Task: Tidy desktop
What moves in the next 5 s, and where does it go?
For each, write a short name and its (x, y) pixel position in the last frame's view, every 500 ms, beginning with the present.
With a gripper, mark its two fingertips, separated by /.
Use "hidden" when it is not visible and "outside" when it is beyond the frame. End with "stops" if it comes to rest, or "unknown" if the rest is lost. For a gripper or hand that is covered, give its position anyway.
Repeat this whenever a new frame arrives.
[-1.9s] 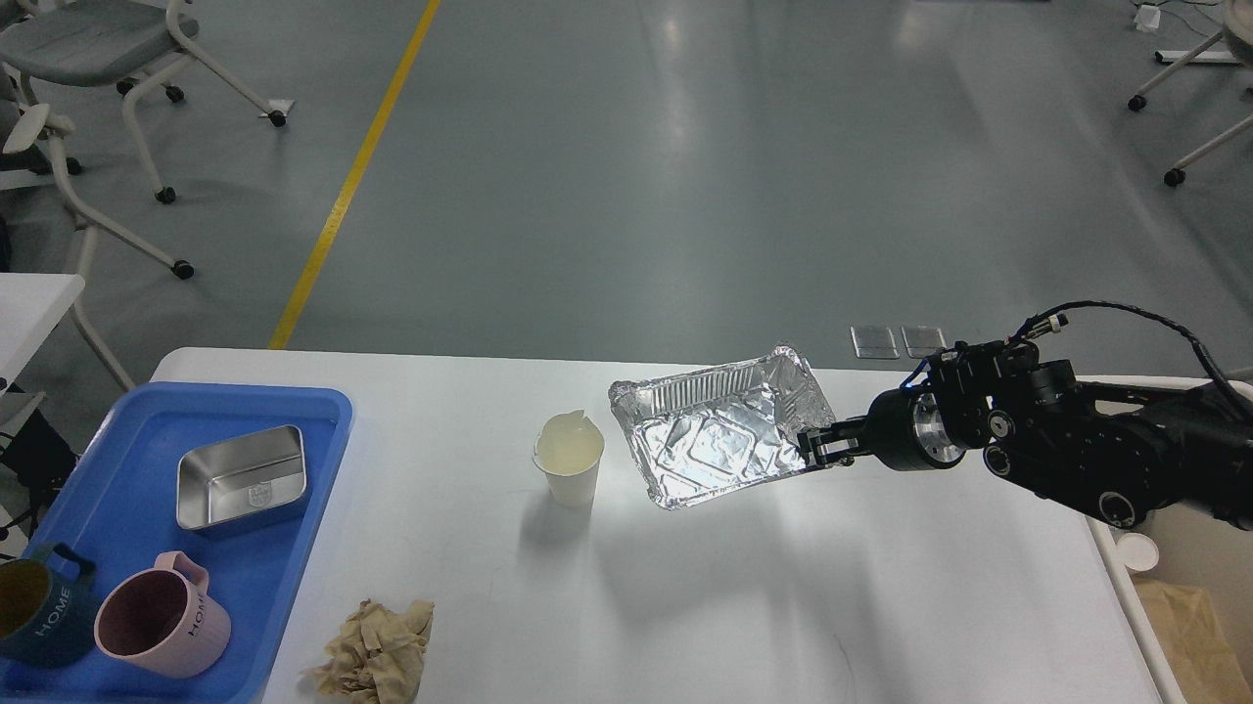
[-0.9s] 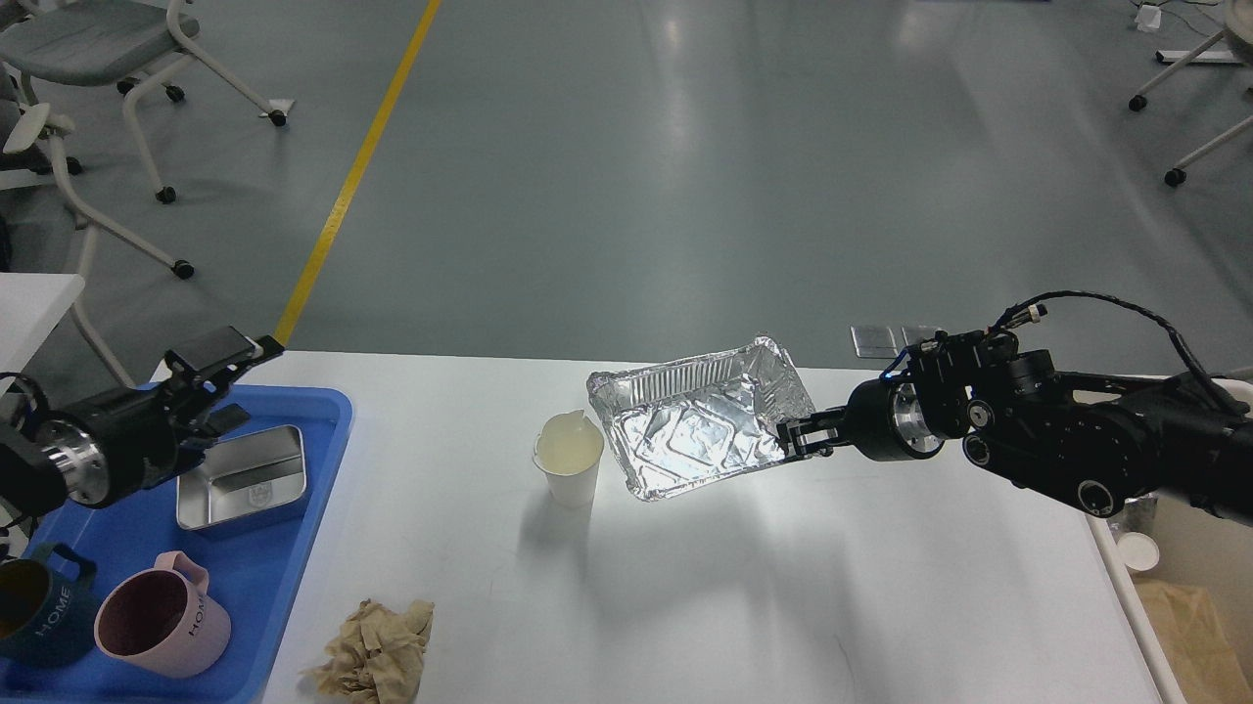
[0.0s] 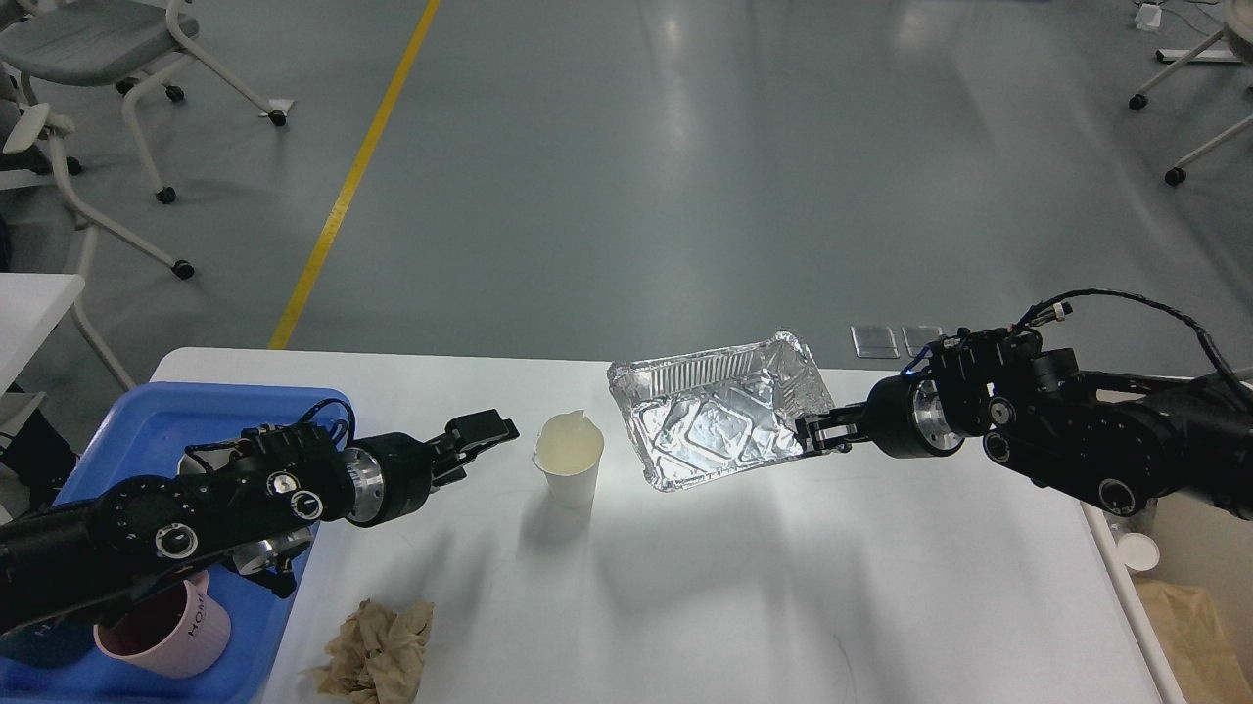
aluminium foil tray: (720, 411) (720, 409) (720, 407) (722, 407) (717, 408) (687, 422) (654, 439) (636, 436) (642, 430) stops
white paper cup: (570, 462) (570, 462) (573, 463) (586, 462) (530, 459) (424, 386) (452, 331) (585, 365) (633, 387) (648, 395) (660, 397)
robot's left gripper: (509, 428)/(464, 463) (559, 449)/(524, 467) (558, 466)/(542, 474) (560, 472)/(560, 472) (514, 475)/(514, 475) (342, 410)/(342, 410) (414, 309)/(414, 309) (554, 378)/(554, 379) (597, 393)/(593, 395) (620, 377)/(589, 394) (638, 359)/(607, 377)
robot's right gripper: (793, 426)/(793, 426) (793, 424)/(793, 424) (791, 423)/(791, 423) (793, 423)/(793, 423) (791, 428)/(791, 428) (754, 435)/(754, 435) (732, 447)/(732, 447) (715, 439)/(715, 439) stops

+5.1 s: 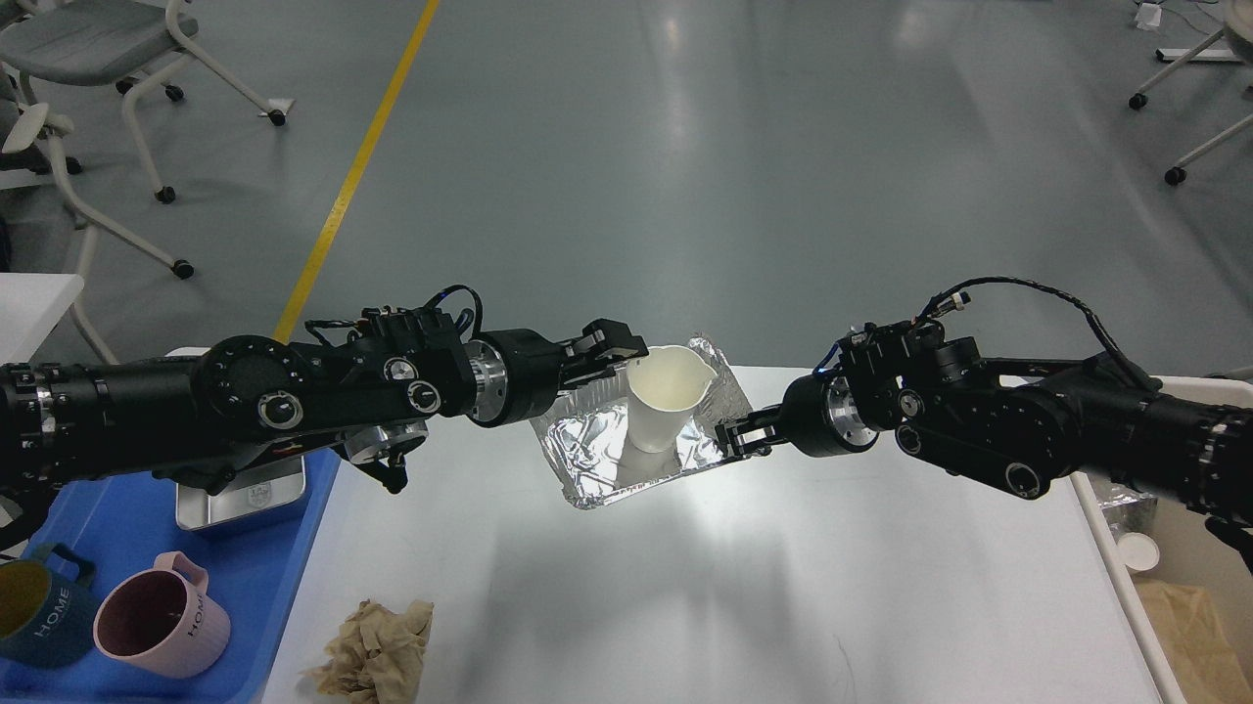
white paper cup: (664, 397) (673, 411) (675, 415) (671, 419) (668, 422) (676, 421) (674, 423) (668, 424) (674, 422) stops
crumpled brown paper: (374, 653) (374, 653) (374, 653) (374, 653) (374, 653) (374, 653) (374, 653) (374, 653) (380, 653) (399, 647) (372, 617)
robot's left gripper: (649, 335)/(616, 358) (569, 304)/(538, 333) (292, 308)/(263, 350) (78, 345)/(51, 396) (131, 399)/(104, 447) (369, 467)/(327, 516) (374, 539)/(325, 584) (392, 607)/(342, 652) (390, 645)/(368, 661) (399, 638)/(399, 638) (344, 585)/(344, 585)

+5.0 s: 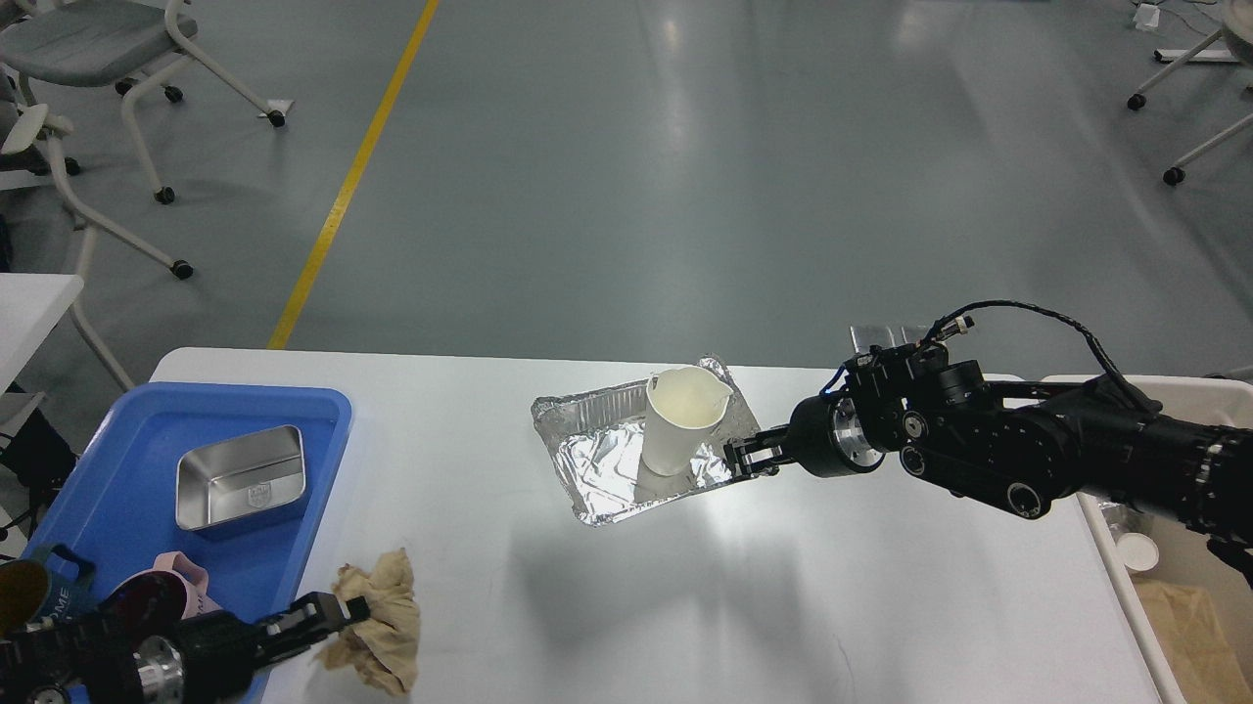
aluminium foil tray: (644, 440) (641, 445) (642, 441) (640, 438) (639, 436) (636, 431) (631, 427) (664, 394) (800, 367) (940, 369) (1082, 393)
white paper cup: (681, 418) (675, 425) (670, 421) (669, 418) (672, 415) (666, 411) (701, 400) (731, 374) (859, 365) (1022, 379) (1166, 419)
crumpled brown paper: (374, 620) (268, 453) (337, 372) (511, 368) (537, 392) (540, 388) (608, 428) (640, 393) (765, 356) (924, 348) (1070, 364)
robot's left gripper: (347, 588)/(347, 588) (241, 395)/(241, 395) (362, 355)/(362, 355) (526, 345)/(525, 346) (520, 382)/(519, 383) (551, 361)/(514, 382) (563, 342)/(518, 372) (456, 279)/(418, 324) (310, 273)/(289, 333) (217, 217)/(244, 291) (170, 240)/(242, 298)
robot's right gripper: (722, 452)/(722, 452) (719, 453)/(719, 453) (716, 451)/(716, 451) (714, 449)/(714, 449) (711, 443)/(711, 443) (708, 442)/(708, 442) (709, 439)/(709, 439) (738, 413)/(738, 413) (850, 407)/(850, 407) (1002, 421)/(1002, 421) (1131, 463)/(1131, 463)

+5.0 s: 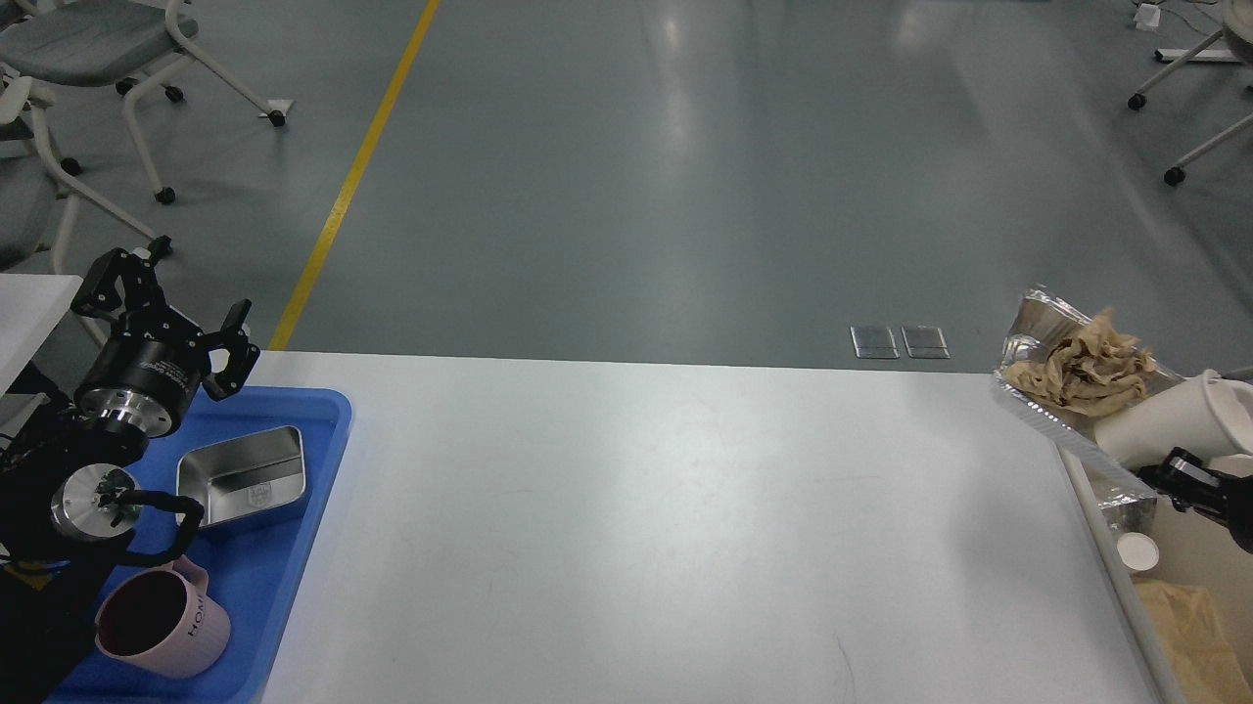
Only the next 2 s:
aluminium foil tray: (1092, 395) (1213, 401) (1169, 553) (1154, 566) hidden
white paper cup: (1177, 422) (1241, 457) (1197, 614) (1171, 638) hidden
crumpled brown paper: (1081, 366) (1217, 379) (1183, 541) (1166, 572) hidden
robot's left gripper: (172, 244)/(244, 300) (204, 267)/(279, 316) (211, 268)/(286, 317) (208, 262)/(281, 315) (159, 259)/(233, 315)
robot's right gripper: (1142, 467)/(1142, 467) outside (1242, 507)/outside (1113, 414)/(1133, 481) (1020, 225)/(968, 290)

